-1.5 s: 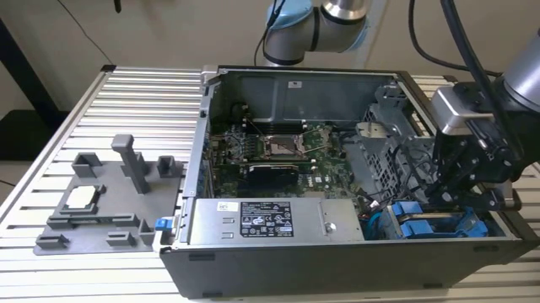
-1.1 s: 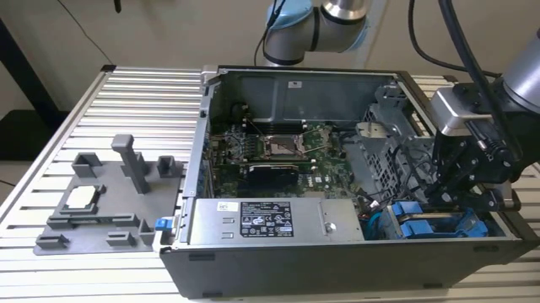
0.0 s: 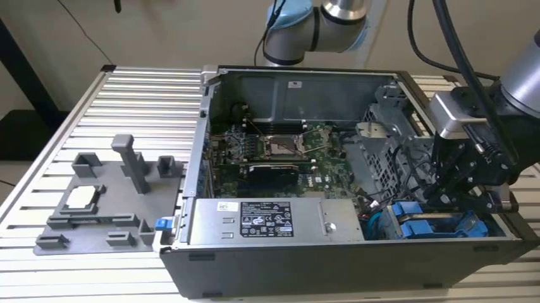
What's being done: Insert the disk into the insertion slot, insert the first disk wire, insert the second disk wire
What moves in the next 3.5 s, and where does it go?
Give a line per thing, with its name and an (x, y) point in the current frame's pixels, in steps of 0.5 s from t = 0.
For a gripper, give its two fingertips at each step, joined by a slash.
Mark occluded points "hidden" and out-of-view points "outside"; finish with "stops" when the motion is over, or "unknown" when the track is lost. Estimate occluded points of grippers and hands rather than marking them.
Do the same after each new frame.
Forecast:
gripper: (433, 198)/(435, 202) (432, 200)/(434, 204) (431, 200)/(433, 204) (430, 198)/(434, 207) (431, 197)/(435, 206) (432, 196)/(436, 205) (435, 193)/(439, 202) (439, 187)/(444, 196)

